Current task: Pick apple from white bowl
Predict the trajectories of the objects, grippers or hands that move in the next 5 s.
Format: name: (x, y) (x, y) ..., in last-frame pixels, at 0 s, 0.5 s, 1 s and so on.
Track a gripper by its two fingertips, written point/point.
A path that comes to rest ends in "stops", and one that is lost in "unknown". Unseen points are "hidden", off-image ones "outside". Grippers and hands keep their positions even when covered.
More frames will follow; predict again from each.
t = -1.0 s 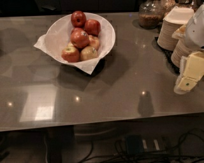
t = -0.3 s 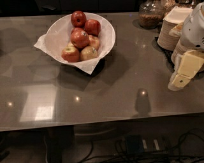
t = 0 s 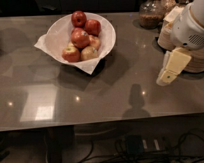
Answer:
robot gripper with yellow fingers: (163, 84)/(159, 81) (136, 73)/(133, 71) (113, 64)/(110, 62) (97, 56)/(95, 54) (78, 47)/(77, 45) (77, 47)/(76, 45) (74, 46)/(74, 44) (71, 45)/(72, 42) (71, 44)/(72, 41) (71, 46)/(72, 42) (72, 45)/(73, 40)

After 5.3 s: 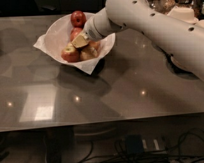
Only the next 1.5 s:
red apple with sticker: (79, 39) (80, 35) (80, 32) (81, 30)
robot gripper with yellow fingers: (73, 45)/(74, 39) (74, 42)/(75, 36) (74, 39)/(76, 33) (75, 38)/(76, 31)

